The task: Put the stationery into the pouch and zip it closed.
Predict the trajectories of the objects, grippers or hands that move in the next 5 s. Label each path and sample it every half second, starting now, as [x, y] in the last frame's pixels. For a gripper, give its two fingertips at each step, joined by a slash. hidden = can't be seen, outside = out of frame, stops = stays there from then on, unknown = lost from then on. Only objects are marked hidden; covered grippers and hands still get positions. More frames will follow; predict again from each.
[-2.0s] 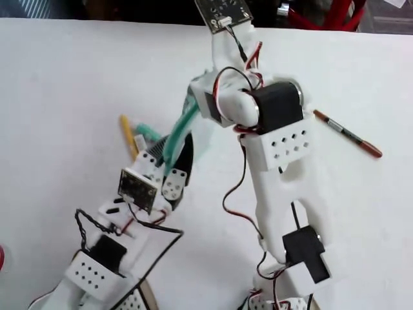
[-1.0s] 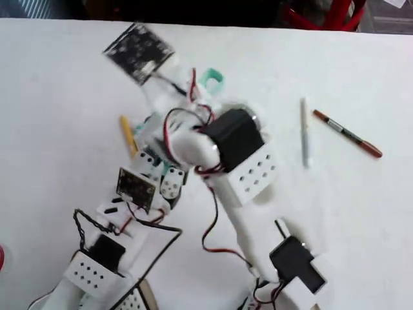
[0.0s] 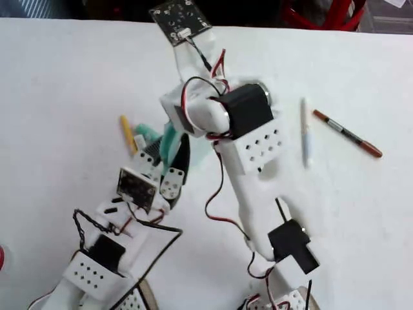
left gripper: [173, 132]/[187, 131] [172, 132]/[187, 131] [172, 132]/[187, 132] [172, 132]/[186, 132] [171, 132]/[186, 132] [171, 132]/[186, 132] [171, 131]/[185, 132] [168, 130]/[184, 130] [172, 132]/[189, 132] [176, 135]/[194, 134] [179, 138]/[196, 138]
right gripper: [172, 111]/[183, 103] [171, 105]/[182, 99] [168, 105]/[180, 97] [167, 108]/[178, 100] [159, 111]/[170, 104] [159, 119]/[172, 112] [183, 86]/[207, 85] [215, 65]/[241, 70] [210, 76]/[233, 76] [205, 87]/[225, 81] [234, 57]/[261, 63]

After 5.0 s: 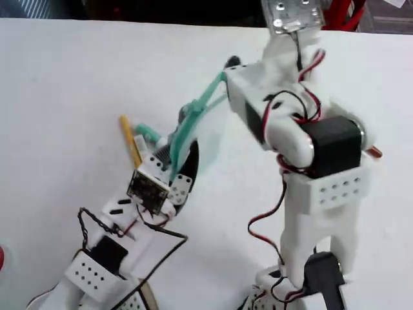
white and pale blue pen: hidden [306, 132] hidden hidden [276, 81] [252, 58] [230, 40] [212, 41] [212, 46] hidden hidden
left gripper: [179, 138]/[196, 138] [176, 138]/[192, 136] [176, 138]/[192, 136] [176, 138]/[192, 136] [176, 138]/[192, 136] [176, 138]/[192, 136] [176, 138]/[192, 136] [174, 136]/[190, 134] [172, 133]/[188, 132] stops
right gripper: [234, 57]/[261, 63] [298, 81]/[319, 81] [297, 114]/[314, 115] [304, 102]/[314, 103] [282, 82]/[291, 81] [246, 59]/[259, 57] [221, 41]/[237, 37] [204, 41]/[218, 37] [208, 51]/[234, 48] [237, 63]/[277, 58] [299, 90]/[326, 82]

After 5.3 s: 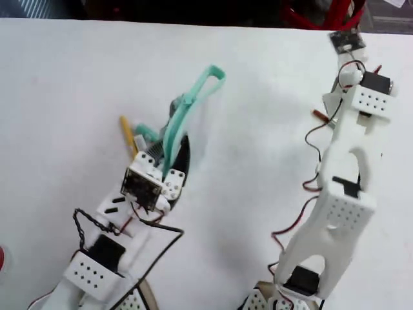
red and black pen: [347, 134] [347, 134] [343, 139] [342, 122] [333, 100] [251, 74] [212, 37] [205, 50] [200, 71] hidden hidden
right gripper: [336, 105]/[355, 96] [334, 134]/[349, 122] [335, 141]/[344, 132] [338, 123]/[344, 117] [328, 99]/[335, 94] [240, 65]/[253, 60] [205, 14]/[219, 14] [201, 33]/[214, 34] [194, 58]/[208, 57] [197, 63]/[209, 62] [202, 64]/[211, 63]

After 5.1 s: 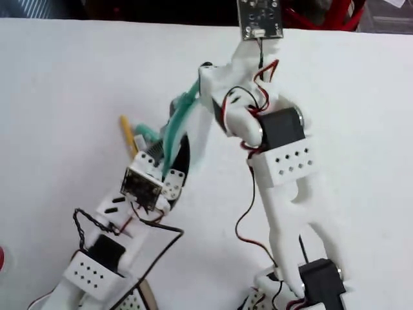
translucent pouch with teal zipper: [189, 127] [189, 127] [189, 127] [186, 126] [179, 126] [165, 126] [167, 131] [169, 133] [172, 134] stops
white and pale blue pen: hidden hidden hidden hidden hidden [169, 141] [172, 147] [174, 149] stops
red and black pen: hidden hidden hidden hidden hidden [169, 148] [171, 153] [172, 155] stops
left gripper: [172, 134]/[187, 132] [172, 134]/[187, 132] [172, 134]/[187, 132] [121, 134]/[144, 133] [90, 132]/[116, 132] [101, 129]/[121, 128] [109, 131]/[130, 132] [113, 131]/[135, 131] [120, 126]/[143, 122] [124, 123]/[147, 117] [124, 123]/[146, 118]
right gripper: [203, 65]/[212, 63] [207, 66]/[215, 65] [210, 67]/[219, 67] [222, 68]/[231, 68] [231, 69]/[240, 68] [234, 70]/[242, 68] [219, 79]/[228, 78] [203, 63]/[212, 61] [188, 57]/[200, 55] [185, 64]/[197, 61] [190, 65]/[199, 63]

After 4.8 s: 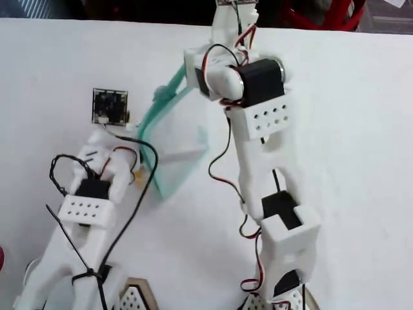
translucent pouch with teal zipper: [173, 134] [174, 134] [183, 127] [185, 129] [185, 131] [185, 131] [185, 131] [185, 131] [181, 134] [179, 136] [179, 138]
white and pale blue pen: [176, 149] [176, 149] [182, 141] hidden hidden hidden hidden hidden hidden hidden hidden
red and black pen: [174, 156] [175, 156] [180, 148] [181, 149] [181, 152] [181, 154] [181, 154] [181, 154] [180, 157] stops
teal and white glue stick: [150, 135] [150, 135] [150, 135] [150, 135] [150, 135] [148, 135] [146, 136] [137, 118] [143, 84] [163, 69] [185, 78]
left gripper: [124, 123]/[146, 118] [124, 123]/[146, 118] [96, 112]/[122, 110] [113, 117]/[136, 111] [128, 127]/[148, 118] [133, 132]/[148, 122] [136, 132]/[146, 125] [127, 110]/[139, 103] [128, 64]/[152, 60] [150, 40]/[180, 40] [180, 52]/[207, 53]
right gripper: [188, 65]/[197, 63] [193, 65]/[201, 63] [216, 64]/[224, 62] [223, 71]/[232, 70] [227, 76]/[235, 74] [228, 77]/[236, 75] [228, 77]/[237, 76] [228, 77]/[237, 76] [216, 79]/[224, 77] [211, 83]/[219, 81] [215, 87]/[224, 85]

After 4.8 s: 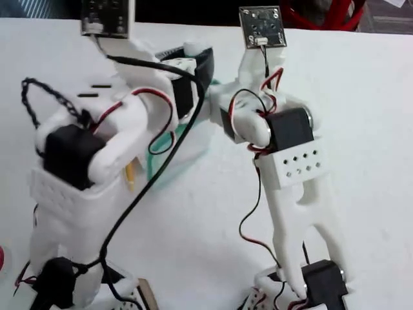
teal and white glue stick: [187, 76] [181, 81] [180, 87] [180, 93] [180, 97] hidden hidden hidden hidden hidden hidden
left gripper: [184, 46]/[212, 47] [174, 59]/[200, 61] [174, 66]/[200, 68] [174, 72]/[200, 75] [159, 81]/[186, 83] [120, 93]/[151, 93] [93, 109]/[123, 107] [116, 133]/[137, 130] [128, 149]/[144, 141] [130, 148]/[142, 142] [125, 134]/[137, 129]

